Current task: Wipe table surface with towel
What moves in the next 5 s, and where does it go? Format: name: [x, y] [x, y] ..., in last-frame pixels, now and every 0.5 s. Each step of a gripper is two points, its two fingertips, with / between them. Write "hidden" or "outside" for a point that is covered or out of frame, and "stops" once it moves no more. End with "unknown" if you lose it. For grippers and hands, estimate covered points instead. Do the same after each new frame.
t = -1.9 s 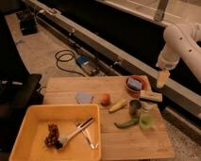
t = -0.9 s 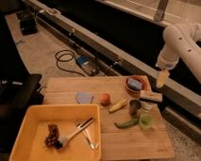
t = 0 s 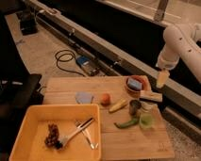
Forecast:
robot's right gripper: [158, 87]/[157, 68] [154, 84]/[151, 66] [147, 83]/[141, 64] [139, 83]/[132, 63] [139, 83]/[132, 63] [126, 86]/[119, 67] [104, 90]/[97, 72] [94, 90]/[87, 73] [94, 90]/[87, 73] [83, 90]/[75, 73] [77, 99]/[68, 83]

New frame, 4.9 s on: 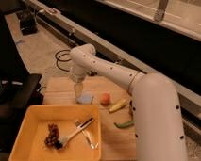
small blue-grey towel: [84, 98] [84, 98] [84, 98] [84, 98] [84, 98] [84, 98] [86, 99] [87, 100] [90, 94] [85, 91] [81, 90]
robot's right gripper: [78, 97]/[69, 81] [77, 102]/[70, 87] [78, 102]/[70, 87] [81, 108]/[77, 93] [83, 112]/[79, 98] [82, 108]/[80, 102] [82, 105]/[82, 104] [82, 105]/[82, 104] [85, 96]/[85, 95] [85, 92]/[85, 91] [75, 92]/[75, 91]

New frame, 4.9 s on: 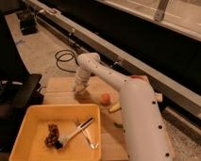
small blue-grey towel: [80, 90] [84, 92] [87, 93] [89, 94] [82, 93] [77, 95] [84, 100] [91, 97] [82, 94] [75, 94] [84, 94]
robot's right gripper: [77, 91]/[76, 90] [75, 99]/[75, 98] [84, 103]/[83, 102] [86, 95]/[86, 94] [79, 91]/[78, 90] [72, 97]/[71, 96] [80, 104]/[80, 103] [90, 98]/[90, 97] [80, 93]/[80, 92] [67, 96]/[67, 95] [74, 100]/[74, 99]

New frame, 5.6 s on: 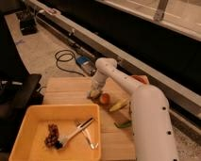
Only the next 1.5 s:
small blue-grey towel: [94, 95] [88, 89] [81, 92] [76, 95]
robot's right gripper: [91, 96]/[91, 95] [87, 90]/[86, 89] [74, 90]/[74, 89] [75, 96]/[74, 95]

